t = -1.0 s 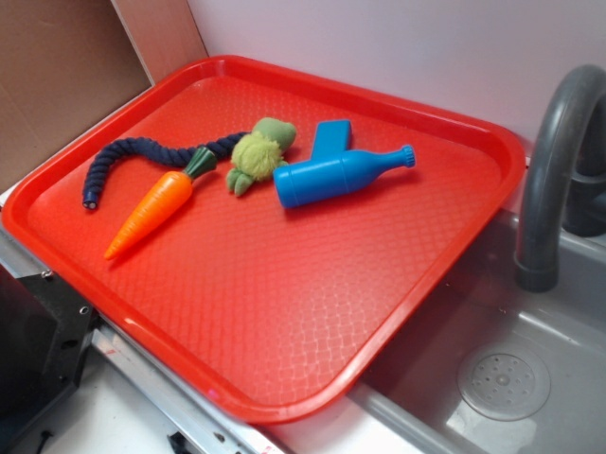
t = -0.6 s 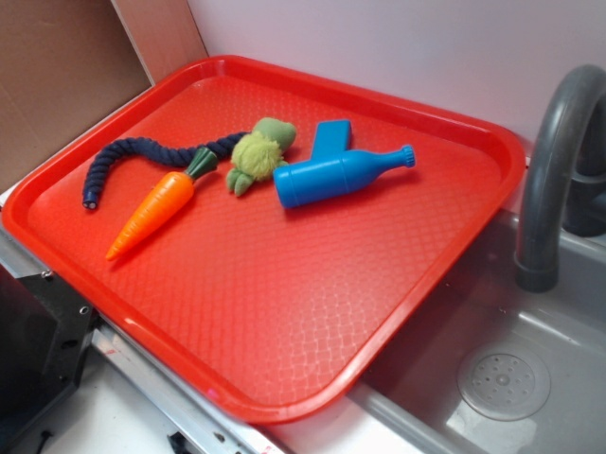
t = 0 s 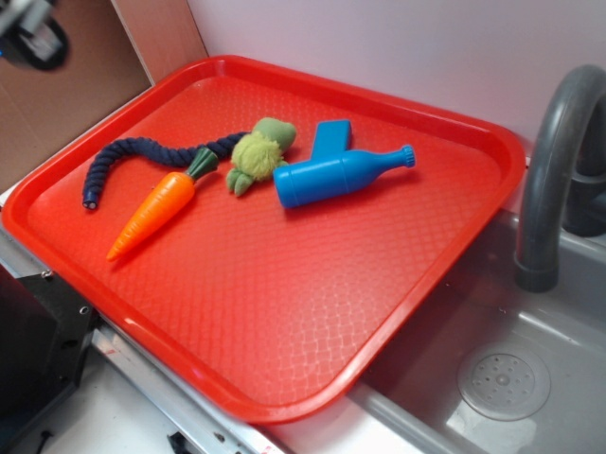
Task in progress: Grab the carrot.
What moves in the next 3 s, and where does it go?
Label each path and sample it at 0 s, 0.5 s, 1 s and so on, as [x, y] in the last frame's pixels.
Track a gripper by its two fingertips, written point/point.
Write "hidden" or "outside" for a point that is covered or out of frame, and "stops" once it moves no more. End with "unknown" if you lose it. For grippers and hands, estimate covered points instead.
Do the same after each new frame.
orange toy carrot: [161, 202] [161, 202] [161, 202] [161, 201] [162, 198] [147, 154] [143, 82]
robot's right gripper: [9, 44]/[60, 51] [101, 130]/[156, 143] [135, 172]/[185, 189] [158, 194]/[204, 208] [176, 187]/[208, 197] [163, 137]/[196, 144] [167, 18]/[201, 17]

